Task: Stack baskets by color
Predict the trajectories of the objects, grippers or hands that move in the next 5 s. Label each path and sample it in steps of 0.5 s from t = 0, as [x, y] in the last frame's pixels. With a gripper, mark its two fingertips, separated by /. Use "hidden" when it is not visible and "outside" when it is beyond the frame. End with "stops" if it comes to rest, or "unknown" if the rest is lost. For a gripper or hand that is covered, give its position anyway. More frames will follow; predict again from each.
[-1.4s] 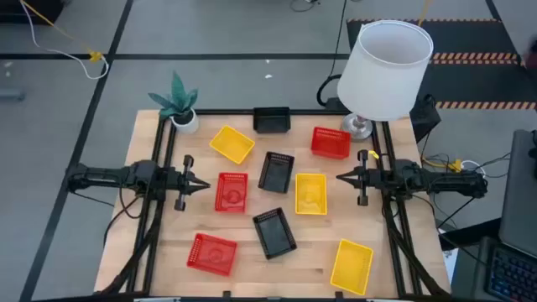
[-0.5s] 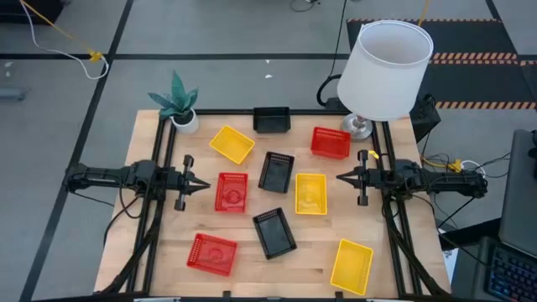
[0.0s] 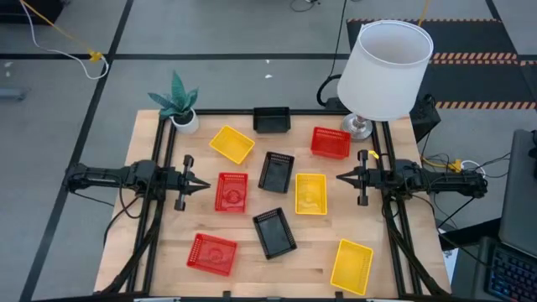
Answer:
robot's left gripper: [210, 186]/[210, 188] [210, 186]/[210, 188] [210, 186]/[210, 188] [210, 186]/[210, 188] [210, 186]/[210, 188] [210, 185]/[209, 186] [210, 185]/[209, 186] [210, 185]/[209, 186] [210, 185]/[209, 186] [200, 169]/[199, 170] [186, 148]/[186, 149]
robot's right gripper: [336, 178]/[336, 178] [336, 178]/[336, 178] [336, 178]/[336, 178] [336, 178]/[336, 178] [339, 175]/[339, 175] [345, 164]/[345, 164] [344, 152]/[344, 152] [343, 143]/[343, 143] [340, 141]/[340, 141] stops

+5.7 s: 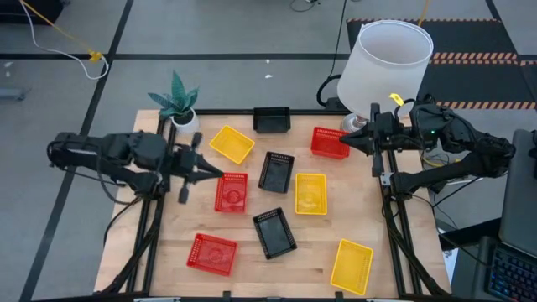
black plastic basket: [276, 172] [276, 172] [276, 172] [276, 172] [276, 172] [276, 172] [276, 172] [276, 172] [272, 175] [270, 188] [273, 198]
robot's left gripper: [226, 175]/[225, 176] [233, 184]/[232, 186] [230, 194]/[229, 196] [227, 201]/[227, 202] [231, 204]/[230, 206] [233, 205]/[233, 207] [233, 205]/[233, 207] [233, 205]/[233, 207] [234, 205]/[234, 206] [241, 202]/[240, 206] [256, 211]/[250, 226]
robot's right gripper: [338, 141]/[338, 141] [311, 164]/[311, 164] [285, 194]/[285, 194] [280, 198]/[280, 198] [274, 195]/[275, 192] [272, 197]/[273, 188] [274, 195]/[275, 186] [279, 191]/[280, 185] [277, 192]/[278, 191] [280, 207]/[280, 207] [290, 218]/[289, 217]

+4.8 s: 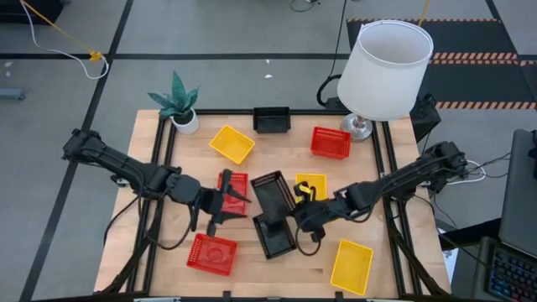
black plastic basket: [274, 196] [273, 200] [273, 203] [272, 203] [269, 196] [269, 186] [270, 175] [271, 164] [272, 166] stops
robot's left gripper: [252, 203]/[248, 218] [263, 215]/[257, 230] [264, 213]/[258, 223] [258, 213]/[258, 213] [258, 211]/[258, 211] [260, 195]/[260, 195] [267, 186]/[267, 186] [268, 180]/[268, 180] [270, 182]/[270, 182] [270, 183]/[270, 184] [274, 182]/[273, 188]
robot's right gripper: [289, 214]/[289, 214] [290, 218]/[289, 217] [289, 218]/[289, 217] [290, 217]/[289, 217] [289, 218]/[287, 210] [283, 214]/[283, 199] [279, 193]/[282, 181] [278, 183]/[282, 175] [280, 185]/[283, 176] [281, 184]/[282, 182] [283, 183]/[283, 183]

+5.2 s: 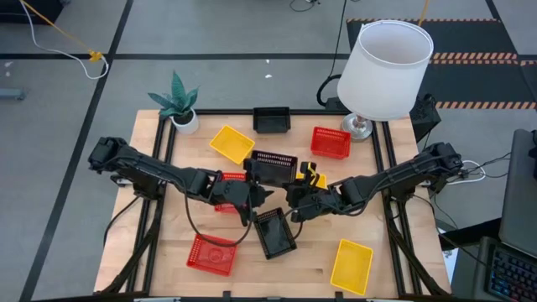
black plastic basket: [273, 169] [274, 170] [273, 174] [271, 169] [265, 147] [265, 124] [268, 107] [269, 103] [271, 107] [272, 111] [271, 114]
robot's left gripper: [273, 181]/[273, 191] [258, 180]/[258, 190] [242, 191]/[242, 195] [227, 185]/[227, 185] [227, 185]/[227, 186] [227, 185]/[227, 186] [227, 185]/[227, 187] [227, 185]/[227, 187] [229, 183]/[229, 186] [230, 181]/[230, 183] [231, 178]/[230, 180]
robot's right gripper: [283, 183]/[283, 183] [284, 185]/[284, 184] [285, 188]/[285, 188] [283, 186]/[283, 185] [275, 161]/[275, 161] [275, 130]/[275, 130] [280, 112]/[280, 112] [281, 111]/[281, 111] [282, 117]/[282, 117] stops

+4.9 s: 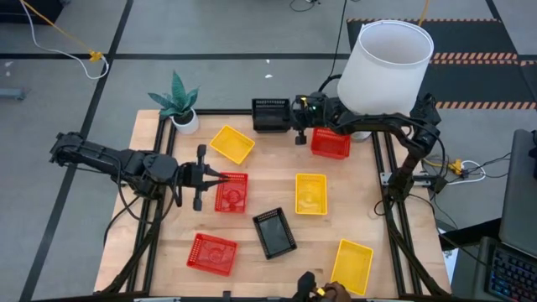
robot's left gripper: [231, 178]/[230, 180] [230, 178]/[230, 180] [231, 178]/[230, 180] [231, 178]/[230, 180] [230, 178]/[230, 180] [230, 178]/[230, 180] [231, 174]/[231, 176] [237, 166]/[237, 168] [235, 158]/[235, 160] [223, 155]/[223, 164] [221, 150]/[219, 155]
robot's right gripper: [282, 118]/[282, 118] [283, 119]/[283, 119] [282, 120]/[282, 120] [282, 122]/[282, 118] [280, 125]/[280, 118] [279, 144]/[280, 136] [297, 173]/[298, 166] [303, 179]/[303, 171] stops

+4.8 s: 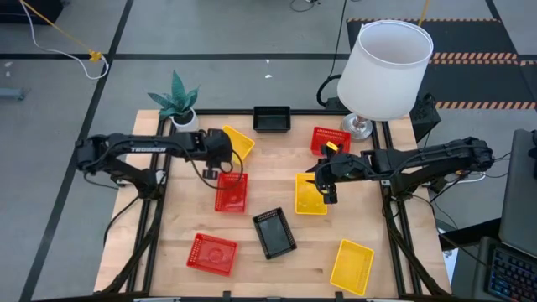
yellow plastic basket: [232, 144] [233, 143] [235, 143] [235, 144] [241, 149] [257, 157] [266, 165] [272, 169] [274, 172] [276, 174] [281, 171]
robot's left gripper: [221, 152]/[220, 159] [222, 149]/[221, 154] [223, 149]/[222, 153] [225, 153]/[225, 154] [227, 155]/[227, 155] [244, 166]/[244, 166] [251, 172]/[251, 172] [257, 177]/[257, 177] [258, 177]/[258, 178] [259, 178]/[259, 178] [267, 171]/[265, 178]
robot's right gripper: [306, 180]/[306, 172] [306, 180]/[306, 172] [306, 180]/[306, 173] [306, 180]/[306, 173] [301, 177]/[301, 169] [289, 178]/[290, 170] [283, 189]/[282, 181] [284, 194]/[283, 179] [283, 196]/[281, 184] [282, 192]/[281, 186] [282, 189]/[282, 189]

